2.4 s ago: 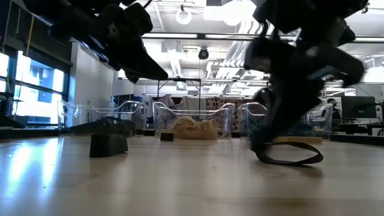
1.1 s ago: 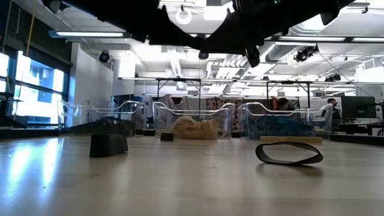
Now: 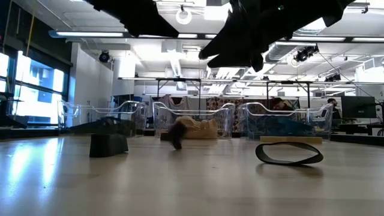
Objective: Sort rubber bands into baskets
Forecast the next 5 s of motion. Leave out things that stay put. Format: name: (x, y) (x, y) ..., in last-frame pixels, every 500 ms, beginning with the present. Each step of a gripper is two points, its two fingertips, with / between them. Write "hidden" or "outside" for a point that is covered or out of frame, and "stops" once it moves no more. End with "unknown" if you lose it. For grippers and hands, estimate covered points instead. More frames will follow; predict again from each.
black rubber band: (177, 135) (167, 137) (157, 139) (148, 123) (136, 97) (123, 101) (122, 114) (122, 122) hidden hidden hidden
black rubber band: (289, 154) (289, 154) (289, 154) (289, 154) (289, 154) (289, 154) (289, 154) (289, 154) (287, 154) (279, 154) (260, 153)
robot's left gripper: (179, 34)/(179, 34) (162, 91)/(161, 90) (151, 148)/(146, 149) (153, 129)/(153, 129) (133, 83)/(133, 83) (119, 98)/(119, 98) (119, 102)/(121, 103) (139, 96)/(142, 96) (156, 79)/(157, 77) (165, 59)/(165, 54) (159, 57)/(151, 54)
robot's right gripper: (203, 55)/(208, 65) (208, 66)/(215, 76) (209, 68)/(216, 77) (210, 69)/(216, 78) (211, 71)/(217, 79) (211, 71)/(217, 79) (217, 80)/(222, 86) (250, 86)/(250, 97) (298, 114)/(289, 128) (293, 150)/(291, 151) (238, 111)/(238, 111)

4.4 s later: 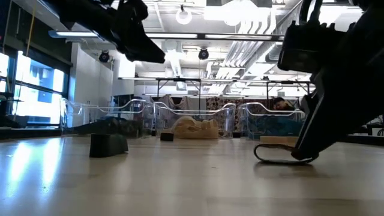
black rubber band: (286, 154) (260, 153) (260, 153) (254, 146) (222, 109) (188, 74) (187, 68) (169, 65) (135, 72) (120, 100) (119, 121)
robot's left gripper: (165, 62)/(165, 57) (161, 52)/(154, 47) (160, 81)/(151, 82) (160, 83)/(151, 83) (167, 73)/(162, 69) (179, 71)/(175, 65) (183, 68)/(181, 67) (172, 59)/(172, 59) (128, 70)/(128, 70) (117, 100)/(117, 100) (119, 121)/(119, 121)
robot's right gripper: (298, 155)/(294, 157) (246, 114)/(246, 115) (285, 128)/(277, 130) (275, 160)/(266, 157) (228, 108)/(228, 108) (198, 78)/(198, 78) (194, 72)/(194, 72) (200, 82)/(202, 82) (208, 91)/(211, 88) (211, 93)/(214, 90) (213, 94)/(215, 91)

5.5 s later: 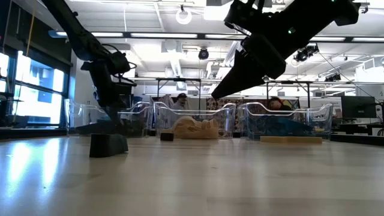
robot's left gripper: (116, 121)/(116, 121) (119, 107)/(121, 110) (105, 94)/(105, 94) (88, 111)/(88, 111) (89, 107)/(89, 107) (101, 91)/(101, 91) (116, 111)/(116, 111) (110, 112)/(110, 112) (116, 86)/(116, 86) (137, 54)/(137, 54) (141, 56)/(141, 56)
robot's right gripper: (213, 96)/(216, 93) (212, 98)/(215, 95) (213, 98)/(215, 95) (215, 98)/(215, 97) (230, 101)/(231, 101) (290, 84)/(288, 88) (325, 92)/(322, 94) outside outside outside (288, 85)/(288, 85)

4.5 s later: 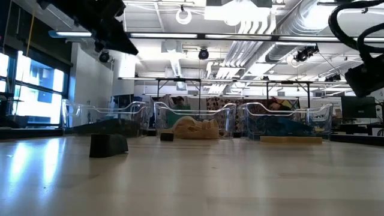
tan rubber band: hidden (329, 109) (222, 78) (202, 81) (201, 98) (208, 114) (205, 120) (200, 125) stops
robot's left gripper: (137, 54)/(137, 54) (141, 56)/(141, 56) (139, 59)/(139, 59) (135, 66)/(135, 66) (135, 66)/(135, 66) (135, 66)/(135, 66) (135, 66)/(135, 66) (135, 66)/(135, 66) (137, 63)/(137, 63) (136, 57)/(136, 57) (136, 58)/(136, 58)
robot's right gripper: outside (288, 85)/(288, 85) (203, 48)/(203, 48) (198, 60)/(198, 60) (199, 81)/(199, 81) (200, 100)/(200, 100) (198, 98)/(201, 97) (189, 85)/(193, 84) (183, 92)/(184, 92) (169, 99)/(175, 100) (169, 131)/(176, 131)

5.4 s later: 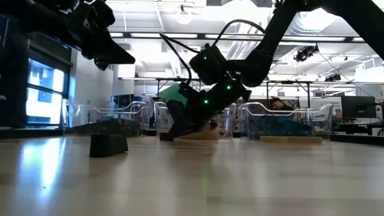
black rubber band: (167, 137) (145, 97) (141, 67) (143, 67) (139, 61) (136, 60) (136, 57) (139, 61) (135, 74) (124, 82) hidden
robot's left gripper: (135, 61)/(135, 61) (135, 61)/(135, 61) (133, 65)/(129, 59) (135, 67)/(130, 60) (135, 66)/(130, 59) (134, 65)/(128, 58) (127, 53)/(123, 50) (134, 56)/(134, 56) (137, 69)/(137, 69) (116, 84)/(116, 84) (107, 105)/(107, 105)
robot's right gripper: (169, 135)/(171, 135) (152, 97)/(152, 97) (148, 65)/(148, 65) (148, 64)/(148, 64) (145, 60)/(145, 60) (143, 58)/(143, 58) (143, 56)/(143, 56) (145, 59)/(151, 62) (170, 53)/(178, 55) (181, 68)/(188, 69) (184, 73)/(191, 73)

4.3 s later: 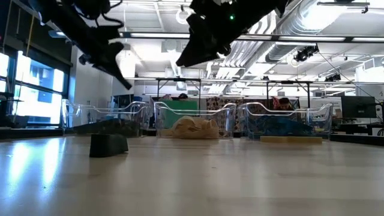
robot's left gripper: (123, 77)/(123, 77) (109, 96)/(109, 96) (106, 103)/(110, 104) (108, 84)/(115, 84) (126, 58)/(132, 55) (137, 45)/(141, 40) (141, 36)/(142, 29) (151, 30)/(151, 23) (157, 33)/(156, 25) stops
robot's right gripper: (178, 64)/(185, 65) (183, 72)/(190, 72) (187, 66)/(194, 67) (205, 72)/(209, 71) (232, 82)/(232, 82) (258, 94)/(260, 94) (269, 104)/(272, 103) (273, 121)/(276, 119) (279, 130)/(284, 127) (282, 139)/(285, 138) (277, 135)/(278, 134)

